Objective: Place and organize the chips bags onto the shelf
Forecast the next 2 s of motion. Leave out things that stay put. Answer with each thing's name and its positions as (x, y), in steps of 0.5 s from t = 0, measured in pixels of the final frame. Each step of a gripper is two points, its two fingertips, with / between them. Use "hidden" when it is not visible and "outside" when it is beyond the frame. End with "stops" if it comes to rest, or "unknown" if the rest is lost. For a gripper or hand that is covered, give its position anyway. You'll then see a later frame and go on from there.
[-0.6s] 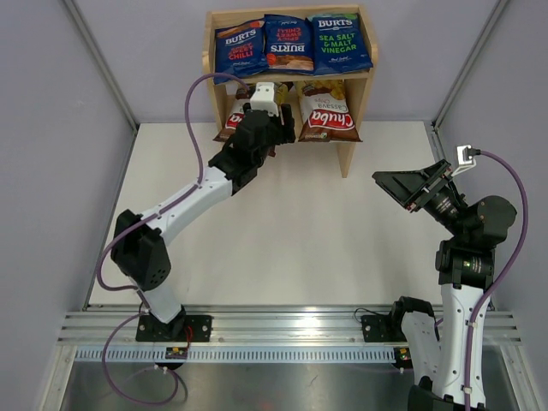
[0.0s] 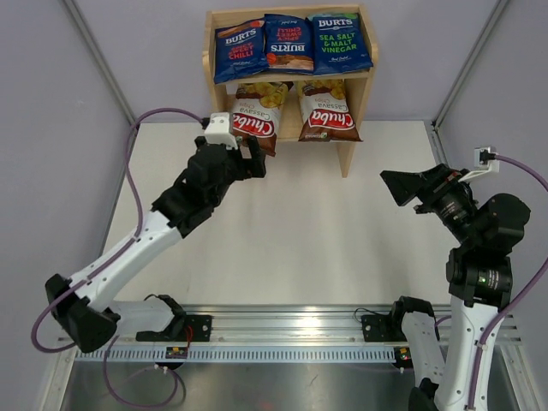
robot's left gripper: (230, 152)/(263, 152) (149, 188)/(183, 176) (143, 218)/(177, 210) (129, 222)/(163, 212) (132, 220)/(167, 213)
robot's right gripper: (384, 171)/(404, 175) (395, 173)/(426, 178) (383, 188)/(414, 192) (388, 204)/(420, 207) (392, 206)/(425, 209)

